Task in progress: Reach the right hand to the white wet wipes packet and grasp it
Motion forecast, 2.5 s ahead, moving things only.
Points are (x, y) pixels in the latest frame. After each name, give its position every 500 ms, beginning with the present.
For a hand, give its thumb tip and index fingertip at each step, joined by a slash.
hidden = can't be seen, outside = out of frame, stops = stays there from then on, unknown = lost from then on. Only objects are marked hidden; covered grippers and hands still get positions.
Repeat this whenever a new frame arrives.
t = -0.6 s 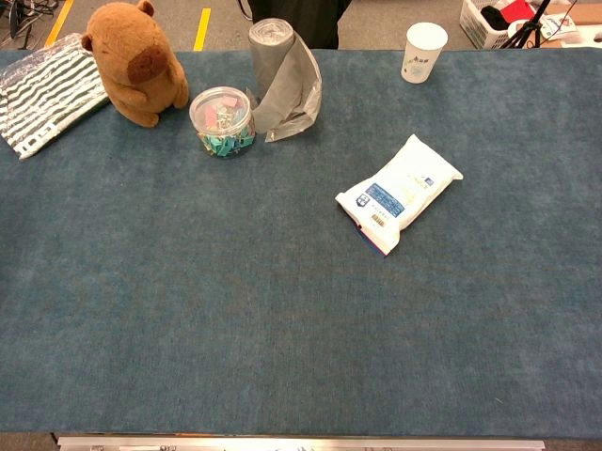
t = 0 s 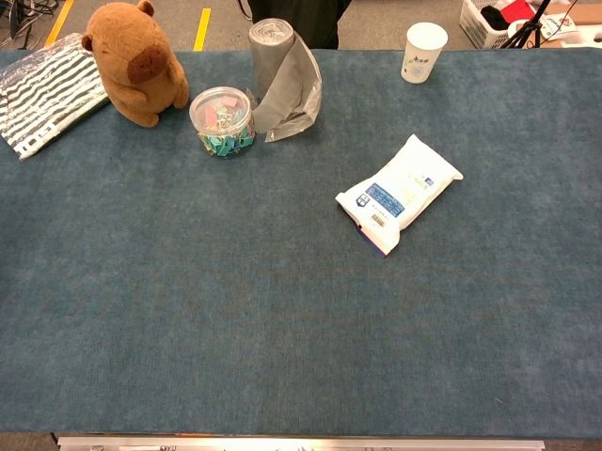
right robot hand: outside (561, 188)/(593, 158) (478, 182)/(549, 157) (431, 141)/(487, 163) (434, 94)/(466, 176) (435, 81)/(453, 187)

